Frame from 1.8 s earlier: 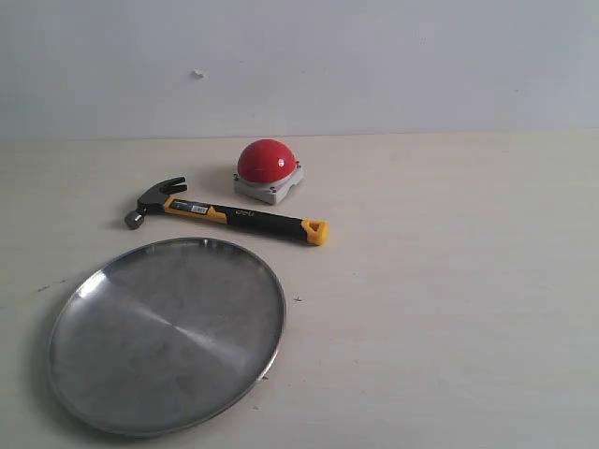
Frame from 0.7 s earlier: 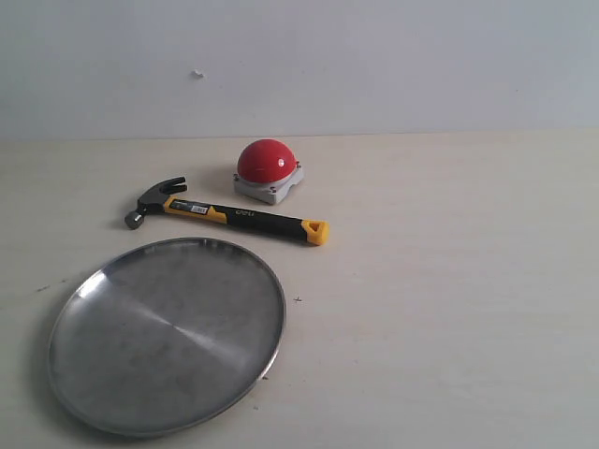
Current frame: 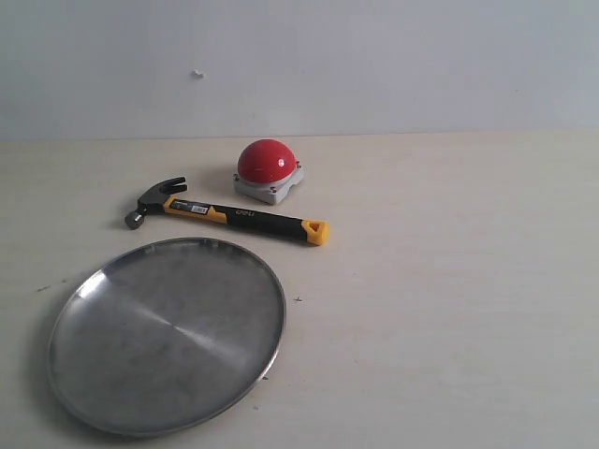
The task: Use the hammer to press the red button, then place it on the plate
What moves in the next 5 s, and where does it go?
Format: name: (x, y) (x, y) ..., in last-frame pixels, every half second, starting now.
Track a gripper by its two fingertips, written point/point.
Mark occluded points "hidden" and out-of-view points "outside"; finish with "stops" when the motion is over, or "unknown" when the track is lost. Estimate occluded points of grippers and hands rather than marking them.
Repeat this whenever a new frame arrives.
black and yellow claw hammer: (225, 213) (225, 213) (225, 213) (225, 213) (225, 213) (225, 213) (225, 213) (225, 213) (220, 209) (213, 202) (206, 195)
robot's right gripper: outside outside (311, 153)/(323, 146) (189, 220)/(214, 194) (160, 196)/(191, 168) (186, 212)/(215, 187) (188, 214)/(217, 190) (189, 222)/(219, 199) (198, 221)/(215, 208) (187, 191)/(207, 182) (185, 188)/(206, 180)

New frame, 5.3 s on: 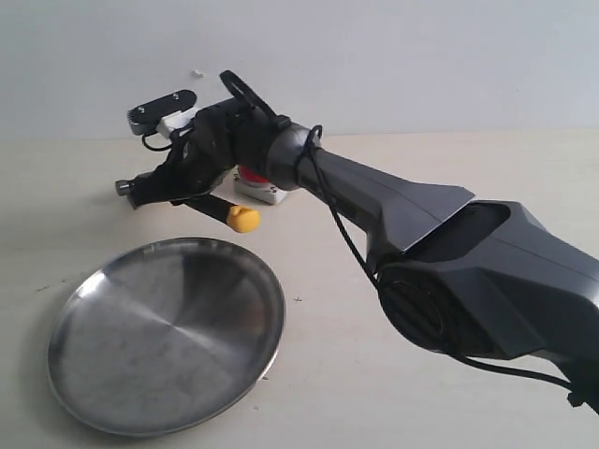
black and yellow claw hammer: (191, 197) (155, 138) (107, 126) (85, 109) (117, 92) (142, 111) (170, 127) (216, 129) (261, 131) (291, 134) (257, 138)
robot's right gripper: (170, 191)/(191, 182) (139, 119)/(164, 109) (110, 64)/(138, 51) (86, 85)/(115, 68) (97, 63)/(129, 45) (81, 73)/(115, 53) (125, 156)/(158, 133) (112, 148)/(153, 122) (229, 86)/(266, 78) (265, 80)/(301, 76) (234, 103)/(268, 98)

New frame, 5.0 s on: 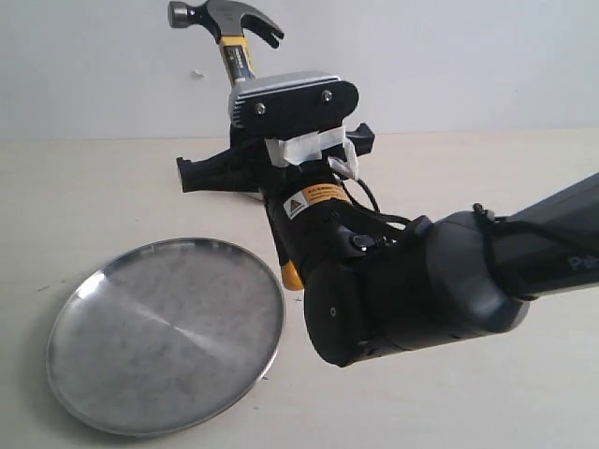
black and yellow claw hammer: (257, 138) (220, 145) (205, 121) (212, 117) (216, 114) (213, 112) (205, 106) (202, 100) (200, 101) (206, 100) (212, 99)
robot's left gripper: outside outside outside (111, 208)/(112, 208) (201, 215)/(228, 218) (213, 198)/(244, 191) (228, 182)/(261, 175) (259, 175)/(274, 173) (259, 174)/(274, 173) (259, 177)/(274, 176) (258, 179)/(274, 180)
robot's right gripper: (234, 103)/(268, 98) (186, 112)/(221, 102) (163, 76)/(199, 67) (182, 73)/(218, 67) (183, 72)/(220, 67) (185, 69)/(221, 66) (165, 62)/(202, 57) (165, 64)/(203, 56) (164, 63)/(201, 54) (177, 64)/(214, 56) (171, 58)/(225, 48)

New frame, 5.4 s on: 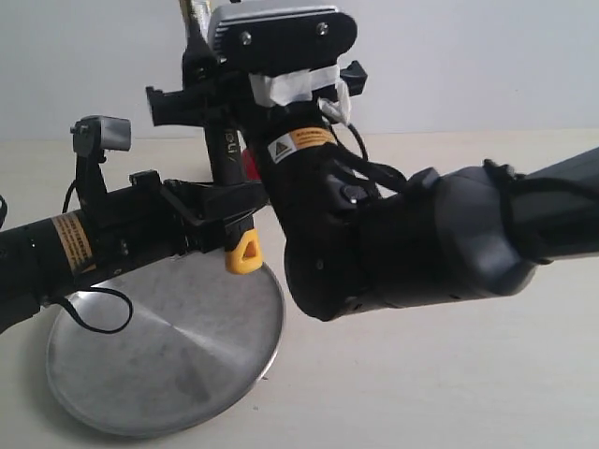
black and yellow claw hammer: (217, 98) (245, 98) (246, 106) (207, 124) (224, 113) (227, 97) (229, 92) (233, 95) (228, 82) (217, 65) (192, 65)
robot's left gripper: (256, 187)/(272, 190) (254, 191)/(270, 194) (231, 186)/(244, 188) (194, 200)/(203, 201) (219, 179)/(228, 180) (225, 163)/(235, 163) (225, 162)/(236, 167) (227, 165)/(238, 173) (226, 155)/(237, 162) (224, 145)/(235, 152) (228, 149)/(238, 158)
robot's right gripper: (192, 30)/(268, 25) (273, 18)/(350, 6) (256, 59)/(326, 29) (264, 130)/(305, 110) (281, 154)/(297, 134) (249, 145)/(264, 119) (245, 130)/(261, 108) (206, 147)/(223, 121) (171, 138)/(189, 109) (157, 120)/(176, 95) (139, 105)/(151, 93)

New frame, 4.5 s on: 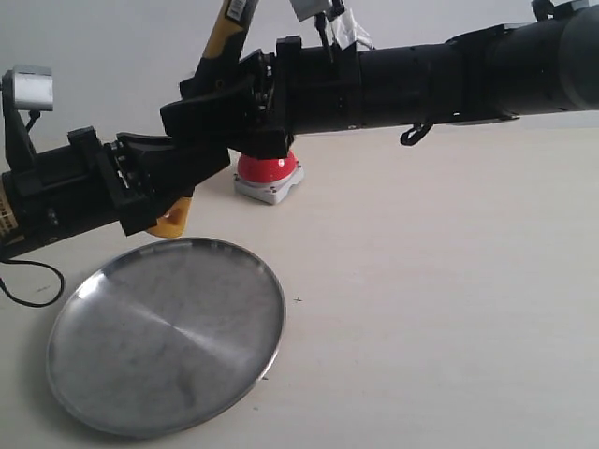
black and yellow claw hammer: (217, 65) (192, 65) (192, 65) (190, 64) (224, 52) (264, 38) (290, 35) (314, 70) (339, 105) (343, 139) (317, 142)
robot's left gripper: (224, 145)/(235, 152) (228, 149)/(238, 158) (227, 150)/(238, 158) (211, 135)/(240, 149) (217, 136)/(245, 154) (205, 161)/(205, 161) (41, 139)/(42, 139) outside outside stops
robot's right gripper: (157, 120)/(176, 95) (139, 105)/(151, 93) (140, 105)/(152, 93) (153, 112)/(166, 102) (175, 58)/(192, 52) (248, 13)/(267, 8) (249, 22)/(269, 17) (282, 85)/(300, 77) (317, 114)/(336, 107) (325, 153)/(343, 146) (287, 148)/(304, 140)

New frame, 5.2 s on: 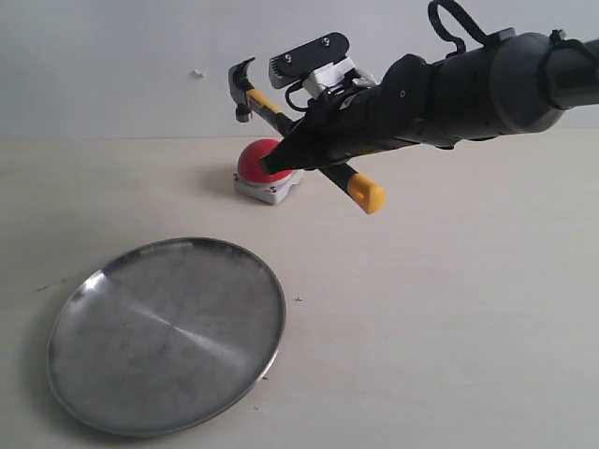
black and yellow claw hammer: (303, 138) (303, 160) (306, 88) (306, 155) (286, 99) (218, 215) (209, 240) (202, 271) (203, 293) (208, 297) (211, 297)
red dome button on grey base: (269, 171) (271, 172) (272, 172) (281, 179) (303, 194) hidden (303, 194) stops
robot's right gripper: (287, 149)/(304, 141) (288, 172)/(305, 164) (291, 53)/(311, 46) (293, 177)/(310, 172) (278, 123)/(297, 117) (190, 231)/(205, 219) (191, 253)/(207, 249) (184, 286)/(200, 284) (190, 313)/(204, 309) (192, 312)/(206, 308) (196, 311)/(211, 307)

